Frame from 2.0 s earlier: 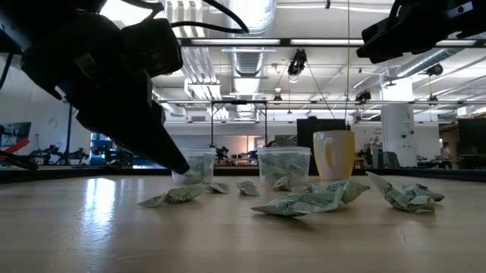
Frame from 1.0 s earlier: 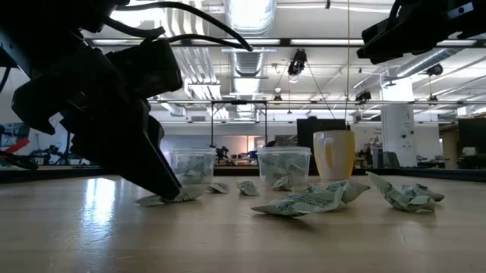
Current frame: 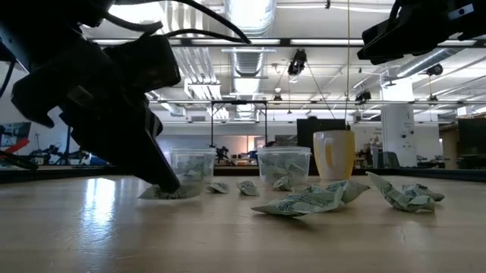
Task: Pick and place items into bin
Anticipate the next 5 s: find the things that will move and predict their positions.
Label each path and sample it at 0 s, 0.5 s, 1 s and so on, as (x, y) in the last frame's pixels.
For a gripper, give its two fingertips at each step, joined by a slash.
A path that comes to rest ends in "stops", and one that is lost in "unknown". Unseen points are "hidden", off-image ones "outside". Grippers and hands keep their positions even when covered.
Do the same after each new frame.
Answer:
crumpled printed paper packet: (170, 192) (181, 118) (185, 98) (196, 131) (195, 148) (194, 164) stops
crumpled printed paper packet: (421, 193) (421, 193) (421, 193) (421, 193) (421, 193) (421, 193) (421, 193) (421, 193) (423, 194) (425, 195) (433, 193)
robot's left gripper: (174, 185)/(174, 185) (183, 117)/(183, 117) (182, 94)/(182, 94) (194, 126)/(194, 126) (193, 136)/(194, 136) (194, 117)/(195, 117) (164, 52)/(160, 44) (151, 39)/(144, 29) (145, 38)/(137, 26) stops
robot's right gripper: (364, 56)/(360, 57) (364, 55)/(359, 56) (363, 54)/(359, 55) (363, 54)/(359, 55) (364, 55)/(359, 57) (375, 62)/(369, 63) (391, 95)/(382, 96) (411, 152)/(401, 153) (408, 180)/(398, 180) (414, 186)/(404, 186) (425, 194)/(414, 194)

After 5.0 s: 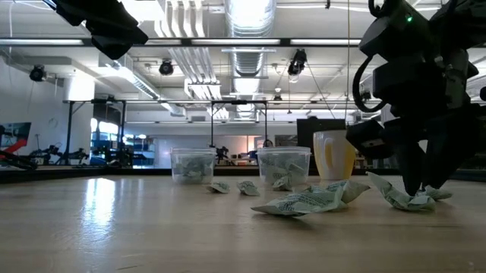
crumpled printed paper packet: (433, 193) (434, 193) (401, 162) (312, 120) (285, 134) (284, 156) (284, 162) stops
robot's left gripper: (145, 40)/(137, 29) (145, 40)/(137, 29) (145, 40)/(137, 29) (144, 43)/(137, 32) (142, 53)/(135, 43) (143, 51)/(136, 41) (153, 43)/(146, 31) (181, 99)/(176, 94) (206, 143)/(204, 143) (211, 158)/(211, 161) (215, 166)/(215, 168)
robot's right gripper: (425, 194)/(414, 194) (420, 194)/(419, 194) (390, 160)/(390, 160) (300, 106)/(300, 106) (283, 129)/(283, 129) (282, 140)/(282, 138) (281, 120)/(281, 117) (310, 79)/(304, 80) (342, 62)/(333, 65) (349, 71)/(342, 73) (351, 76)/(344, 78)

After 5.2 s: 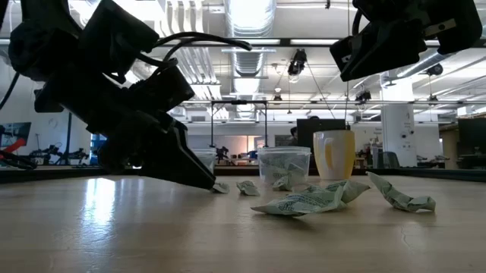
crumpled printed paper packet: (218, 188) (221, 187) (220, 185) (231, 171) (229, 186) (229, 186) (227, 187) (224, 187) (222, 187) (215, 170) (209, 157)
crumpled printed paper packet: (248, 188) (248, 188) (248, 188) (248, 188) (248, 188) (248, 188) (245, 188) stops
robot's left gripper: (211, 178)/(210, 181) (213, 182)/(212, 185) (212, 186)/(212, 186) (219, 159)/(219, 159) (212, 132)/(212, 132) (236, 159)/(236, 163) (231, 173)/(230, 179) (224, 183)/(222, 190) (219, 189)/(218, 191) (217, 165)/(217, 165) (201, 120)/(202, 120)

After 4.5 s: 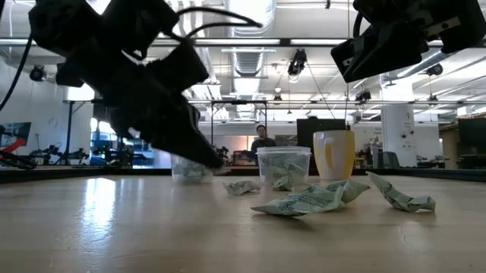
crumpled printed paper packet: (215, 170) (209, 157) (203, 144) (197, 131) (196, 160) stops
robot's left gripper: (217, 165)/(217, 165) (201, 120)/(202, 120) (198, 121)/(198, 121) (200, 126)/(201, 125) (195, 131)/(198, 129) (197, 95)/(197, 90) (184, 54)/(178, 44) (177, 31)/(170, 20) (160, 20)/(150, 9) (153, 16)/(142, 3) (154, 23)/(144, 12)
robot's right gripper: (354, 78)/(348, 80) (354, 78)/(348, 80) (351, 75)/(346, 77) (352, 75)/(346, 77) (352, 75)/(346, 77) (346, 67)/(340, 69) (379, 74)/(371, 77) (405, 45)/(394, 49) (357, 115)/(346, 118) (379, 142)/(348, 150) (397, 177)/(357, 183)

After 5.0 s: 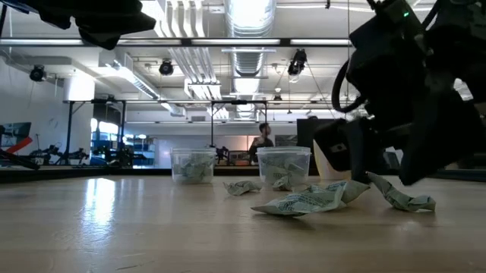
long twisted printed paper packet: (400, 196) (396, 192) (350, 148) (296, 96) (289, 124) (286, 144) (284, 153) (283, 161) stops
robot's left gripper: (154, 23)/(144, 12) (152, 31)/(142, 20) (151, 33)/(142, 22) (153, 33)/(145, 23) (154, 34)/(147, 24) (155, 33)/(148, 23) (156, 33)/(149, 23) (156, 30)/(150, 19) (175, 62)/(172, 53) (204, 87)/(203, 83) (226, 140)/(233, 138)
robot's right gripper: (397, 177)/(357, 183) (393, 192)/(368, 195) (373, 144)/(373, 145) (288, 89)/(288, 89) (282, 116)/(282, 116) (276, 137)/(276, 137) (275, 143)/(275, 142) (277, 127)/(277, 125) (303, 67)/(293, 70) (334, 56)/(319, 62) (344, 75)/(328, 79)

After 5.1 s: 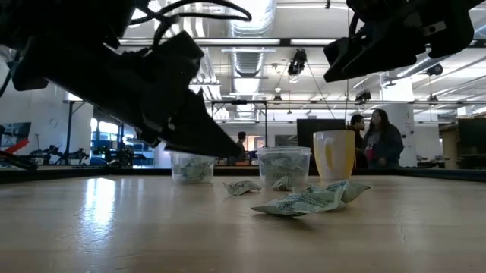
crumpled printed paper packet: (241, 187) (241, 187) (243, 187) (244, 186) (223, 136) (192, 118) (190, 155) (191, 158) stops
robot's left gripper: (226, 150)/(234, 149) (225, 168)/(234, 168) (227, 182)/(235, 183) (229, 184)/(230, 184) (213, 134)/(213, 134) (185, 113)/(185, 113) (183, 145)/(183, 145) (179, 145)/(183, 147) (189, 113)/(195, 113) (184, 90)/(190, 89) (182, 92)/(187, 92)
robot's right gripper: (343, 75)/(328, 79) (343, 75)/(329, 79) (342, 75)/(329, 79) (342, 76)/(330, 79) (343, 78)/(331, 81) (342, 78)/(331, 81) (345, 85)/(335, 87) (344, 85)/(335, 87) (331, 96)/(322, 98) (289, 162)/(280, 157) (283, 179)/(276, 171)

